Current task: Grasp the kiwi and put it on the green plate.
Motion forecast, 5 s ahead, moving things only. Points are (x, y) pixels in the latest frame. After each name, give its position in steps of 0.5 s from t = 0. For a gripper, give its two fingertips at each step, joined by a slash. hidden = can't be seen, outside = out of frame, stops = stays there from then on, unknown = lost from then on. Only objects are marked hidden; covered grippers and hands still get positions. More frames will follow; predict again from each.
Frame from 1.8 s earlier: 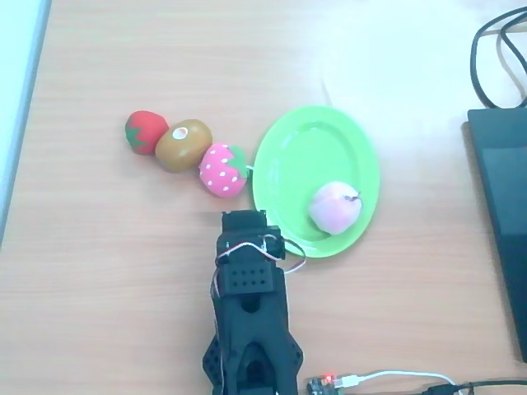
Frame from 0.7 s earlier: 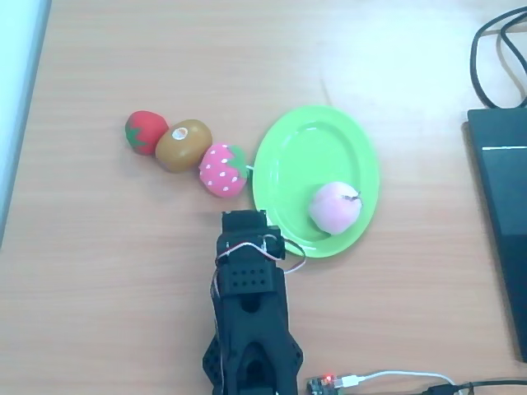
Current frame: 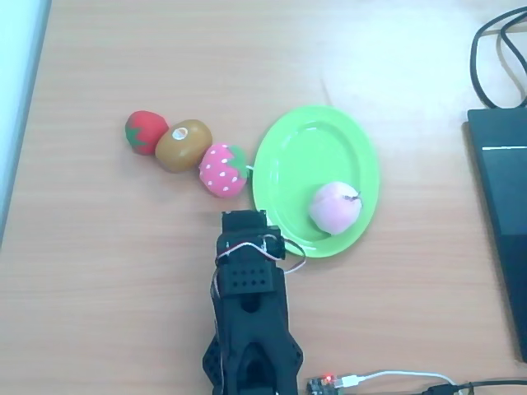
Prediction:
gripper: (249, 251)/(249, 251) (249, 250)/(249, 250) (250, 250)/(250, 250) (249, 239)/(249, 239) (241, 166)/(241, 166) (229, 142)/(229, 142) (222, 144)/(207, 118) (222, 142)/(201, 109) (220, 154)/(195, 117) (215, 147)/(190, 112) (218, 151)/(193, 117)

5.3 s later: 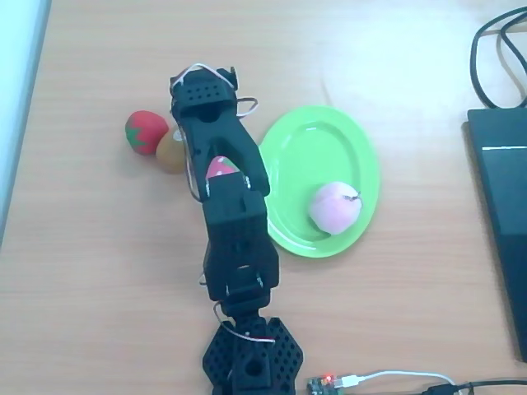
brown kiwi: (184, 147) (187, 150) (186, 150) (185, 150) (186, 150) (191, 141) (203, 117) (233, 104) (271, 121) (309, 144) (325, 152)
gripper: (216, 155)/(191, 122) (211, 165)/(185, 134) (212, 171)/(187, 142) (214, 177)/(190, 150) (214, 178)/(192, 152) (216, 168)/(194, 141) (222, 136)/(201, 105) (252, 124)/(235, 90) (299, 152)/(291, 116) (324, 173)/(319, 138) (329, 177)/(325, 143)

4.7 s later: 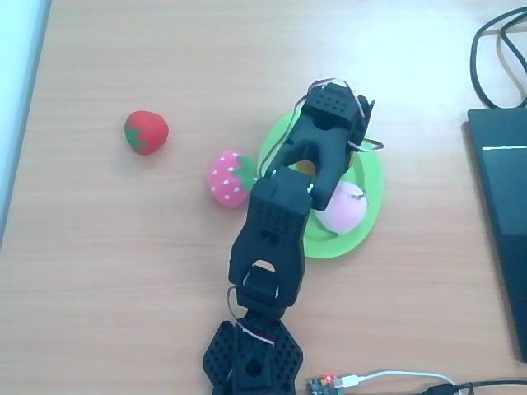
brown kiwi: (324, 154) (325, 150) (325, 147) (325, 143) (323, 140) stops
gripper: (328, 180)/(324, 146) (328, 177)/(324, 142) (324, 176)/(318, 136) (306, 171)/(297, 129) (271, 170)/(261, 143) (251, 163)/(251, 162) (240, 181)/(240, 181) (235, 213)/(235, 212) (247, 223)/(247, 223) (250, 236)/(250, 236) (253, 251)/(253, 251)

